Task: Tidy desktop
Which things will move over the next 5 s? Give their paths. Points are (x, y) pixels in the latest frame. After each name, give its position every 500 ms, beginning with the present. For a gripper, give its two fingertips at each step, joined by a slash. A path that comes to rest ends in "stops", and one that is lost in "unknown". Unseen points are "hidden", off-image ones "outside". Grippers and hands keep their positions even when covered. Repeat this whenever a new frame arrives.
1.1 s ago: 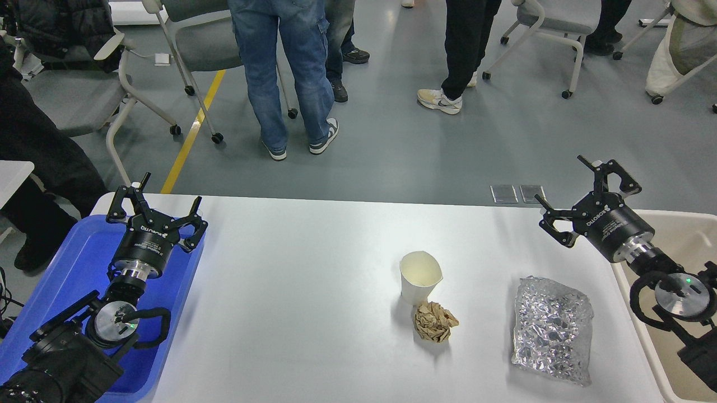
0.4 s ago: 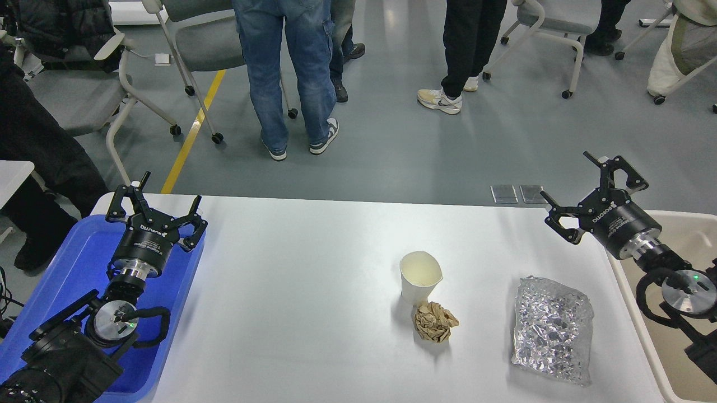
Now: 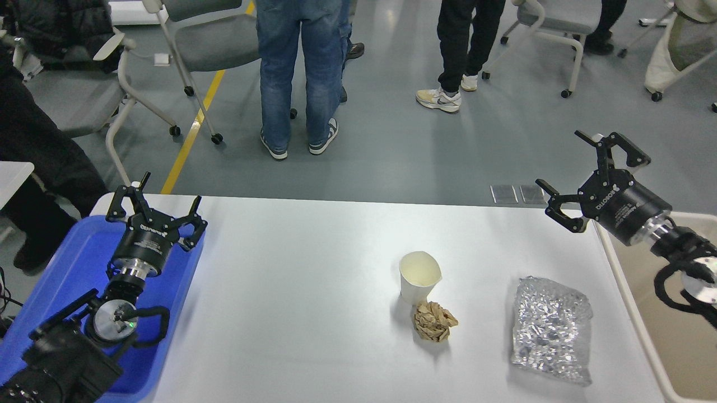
white paper cup: (420, 278) (420, 278) (420, 278) (420, 278) (420, 278) (420, 278) (420, 278) (422, 278) (428, 274) (432, 243) (480, 182)
robot's right gripper: (582, 129)/(544, 171) (488, 135)/(483, 181) (426, 183)/(451, 210) (402, 231)/(436, 240) (401, 252)/(435, 259) (403, 255)/(437, 262) (414, 258)/(440, 263) (427, 259)/(440, 261) (433, 264)/(433, 264) (440, 236)/(440, 236) (483, 169)/(483, 169)

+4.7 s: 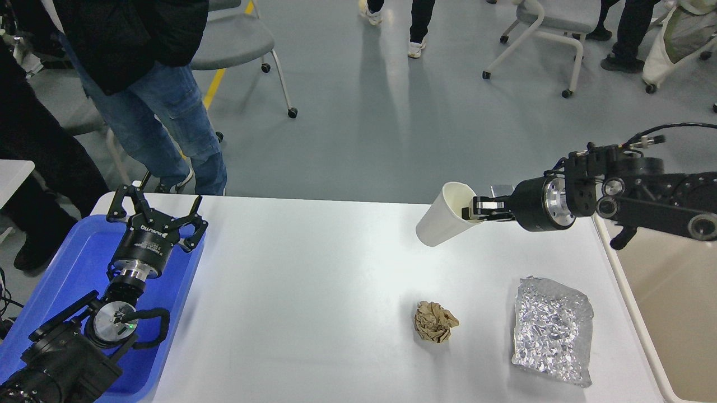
white paper cup: (447, 215) (509, 152) (620, 122) (700, 171) (710, 255) (702, 296) hidden hidden hidden hidden hidden
robot's right gripper: (456, 205)/(456, 205) (509, 141)/(509, 141) (653, 108)/(653, 108) outside outside outside outside/(713, 345) outside/(707, 327) (701, 202)/(669, 240) (662, 87)/(614, 126) (550, 77)/(505, 114)

